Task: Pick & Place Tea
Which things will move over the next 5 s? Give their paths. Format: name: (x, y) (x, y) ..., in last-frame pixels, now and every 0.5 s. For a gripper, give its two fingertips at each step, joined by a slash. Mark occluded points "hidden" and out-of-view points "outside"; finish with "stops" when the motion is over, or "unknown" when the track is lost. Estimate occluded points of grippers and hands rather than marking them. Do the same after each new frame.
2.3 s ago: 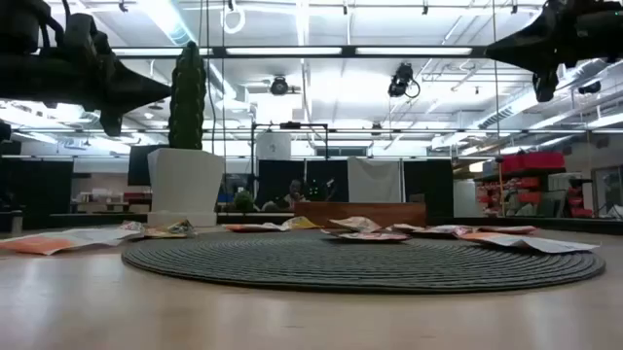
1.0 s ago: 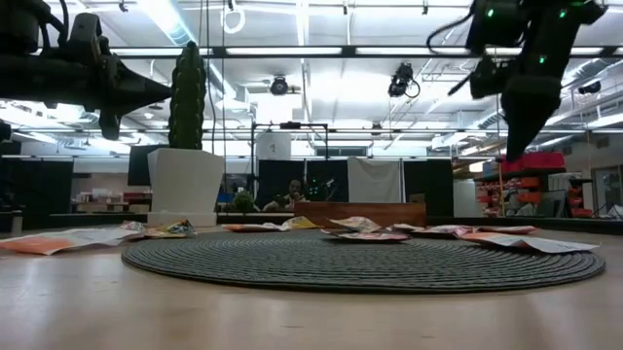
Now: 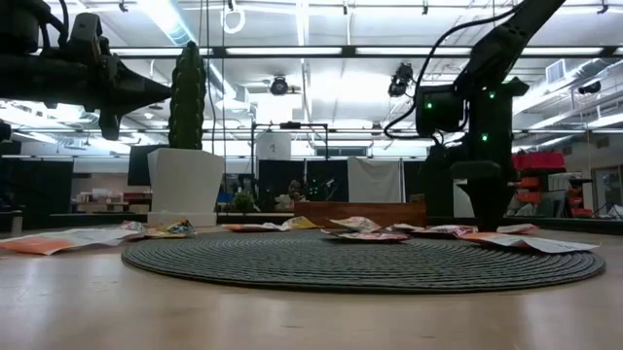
orange tea packet: (508, 229) (499, 223) (442, 148) (375, 50) (353, 19) (343, 21) (333, 15) (327, 8) (325, 4) hidden hidden
robot's left gripper: (171, 98)/(171, 96) (171, 98)/(171, 96) (169, 66)/(168, 63) (181, 48)/(180, 42) (243, 1)/outside outside (325, 6)/(331, 13) outside/(331, 6) (326, 1)/(327, 2) outside outside
robot's right gripper: (483, 234)/(491, 231) (484, 235)/(485, 235) (438, 144)/(438, 144) (369, 10)/(369, 10) (357, 7)/(357, 7) (354, 4)/(354, 4) outside outside outside outside outside

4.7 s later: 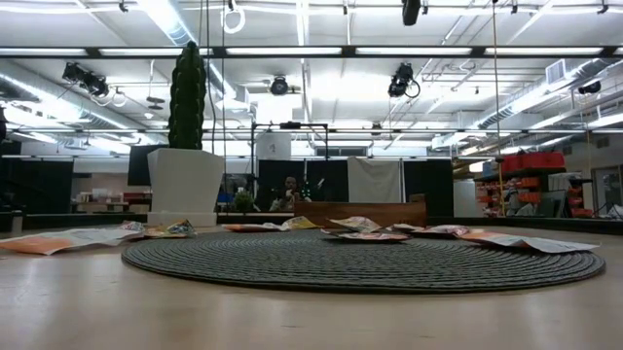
orange tea packet: hidden hidden hidden hidden (360, 23) (379, 129) (396, 186) (395, 196) (394, 201) stops
robot's left gripper: outside outside outside outside outside (278, 31)/(277, 13) (277, 32)/(276, 14) (281, 29)/(281, 12) (283, 27)/(282, 10) (280, 31)/(279, 15) (280, 32)/(278, 17)
robot's right gripper: outside outside outside outside (371, 10)/(371, 10) (382, 122)/(382, 122) (398, 181)/(398, 181) (395, 191)/(395, 191) (394, 185)/(391, 182) (405, 145)/(407, 148) (436, 188)/(439, 189)

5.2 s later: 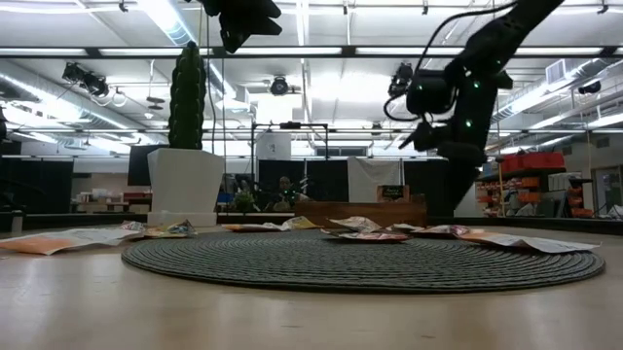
orange tea packet: (452, 229) (452, 229) (448, 221) (435, 186) hidden hidden hidden hidden hidden hidden hidden
robot's left gripper: (280, 32)/(278, 17) (280, 32)/(278, 16) (280, 32)/(278, 16) (287, 23)/(285, 7) outside outside outside outside outside outside outside
robot's right gripper: (450, 209)/(452, 208) (453, 225)/(455, 223) (464, 234)/(464, 233) (429, 142)/(429, 142) outside outside outside outside outside outside outside

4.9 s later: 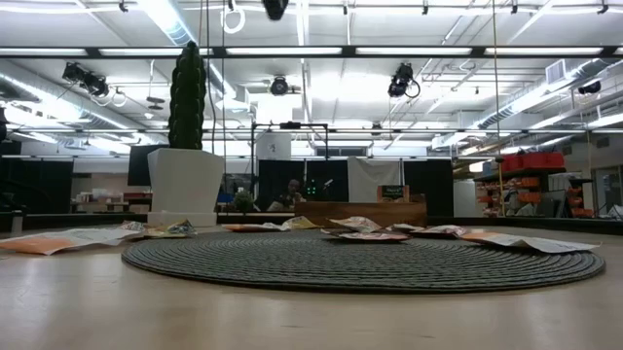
orange tea packet: hidden (297, 27) (277, 45) (274, 66) (274, 66) (274, 68) (300, 64) (351, 90) (382, 140) (395, 168) (393, 191)
robot's left gripper: outside (286, 20)/(286, 20) (252, 41)/(252, 41) (247, 59)/(247, 59) (247, 59)/(247, 59) (249, 62)/(249, 62) (245, 43)/(244, 35) (240, 26)/(240, 14) (256, 13)/outside (269, 2)/outside outside
robot's right gripper: outside outside outside/(296, 15) (283, 16)/(282, 39) (274, 35)/(274, 55) (278, 44)/(278, 46) (306, 45)/(306, 45) (356, 75)/(356, 75) (387, 129)/(387, 129) (398, 157)/(398, 157) (395, 177)/(395, 177)

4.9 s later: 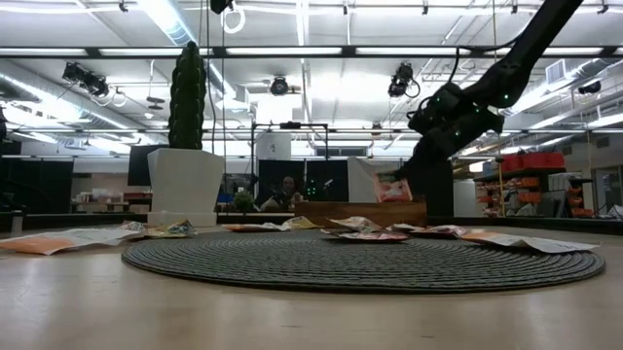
orange tea packet: (393, 191) (393, 190) (394, 187) (397, 192) (398, 202) stops
round woven placemat: (363, 261) (363, 261) (363, 261) (363, 261) (363, 261) (363, 261) (363, 261) (363, 261) (363, 261) (356, 262) (350, 263)
robot's left gripper: outside outside outside outside outside (273, 1)/outside (273, 4)/outside (270, 15)/(272, 4) (264, 24)/(266, 14) stops
robot's right gripper: (395, 176)/(395, 176) (395, 177)/(395, 177) (397, 172)/(397, 172) (399, 175)/(399, 175) (401, 177)/(401, 178) (394, 142)/(394, 146) (442, 121)/(437, 130) (449, 187)/(448, 190) (448, 229)/(448, 228) (445, 243)/(446, 242) (428, 218)/(428, 218)

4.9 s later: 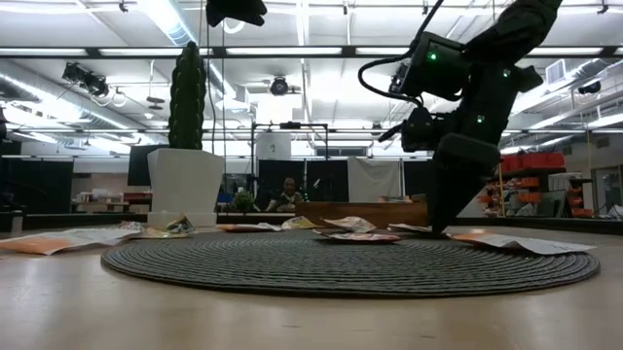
crinkled orange tea packet: (425, 234) (425, 232) (420, 232) (407, 193) (352, 76) (329, 22) (328, 14) (327, 13) (318, 13) (290, 31) (262, 40)
robot's left gripper: (264, 24)/(266, 14) (264, 24)/(266, 14) (264, 24)/(266, 14) (264, 25)/(266, 14) outside (311, 9)/outside (326, 14)/outside (329, 18)/(333, 12) (320, 22)/(320, 22) (270, 39)/(270, 39) (234, 53)/(234, 53)
robot's right gripper: (438, 231)/(438, 231) (427, 223)/(425, 222) (429, 237)/(427, 236) (415, 197)/(415, 197) (342, 66)/(343, 66) (336, 25)/(336, 25) (334, 22)/(334, 23) (332, 20)/(332, 21) (331, 12)/(336, 17) outside/(344, 7) outside/(280, 15)

